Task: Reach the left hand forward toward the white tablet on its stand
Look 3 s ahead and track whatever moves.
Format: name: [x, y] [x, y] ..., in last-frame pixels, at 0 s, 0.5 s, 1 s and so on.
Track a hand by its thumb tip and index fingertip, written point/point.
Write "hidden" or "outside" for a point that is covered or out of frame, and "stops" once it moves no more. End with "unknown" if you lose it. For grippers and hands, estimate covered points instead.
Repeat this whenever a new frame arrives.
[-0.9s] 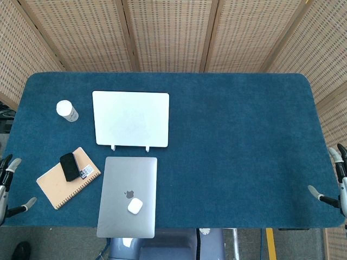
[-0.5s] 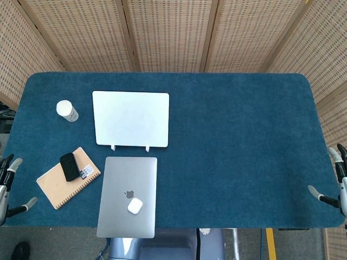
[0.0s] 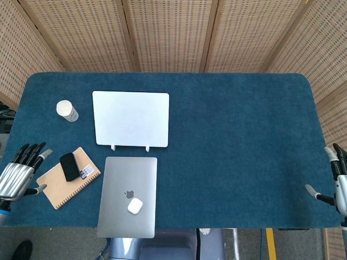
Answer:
black smartphone: [69, 167] [69, 167] [71, 166] [73, 160] [88, 129] [106, 123] [111, 122]
left robot hand: [46, 185]/[51, 150] [60, 179]/[72, 151] [69, 178]/[80, 158] [72, 169]/[78, 153] [89, 139]/[91, 123] [105, 134]/[109, 117] [111, 132]/[117, 105]
right robot hand: [306, 185]/[325, 147] [304, 184]/[322, 147] [306, 184]/[325, 146] [307, 183]/[327, 145] [307, 183]/[327, 145] [309, 182]/[330, 145] [311, 181]/[332, 144]

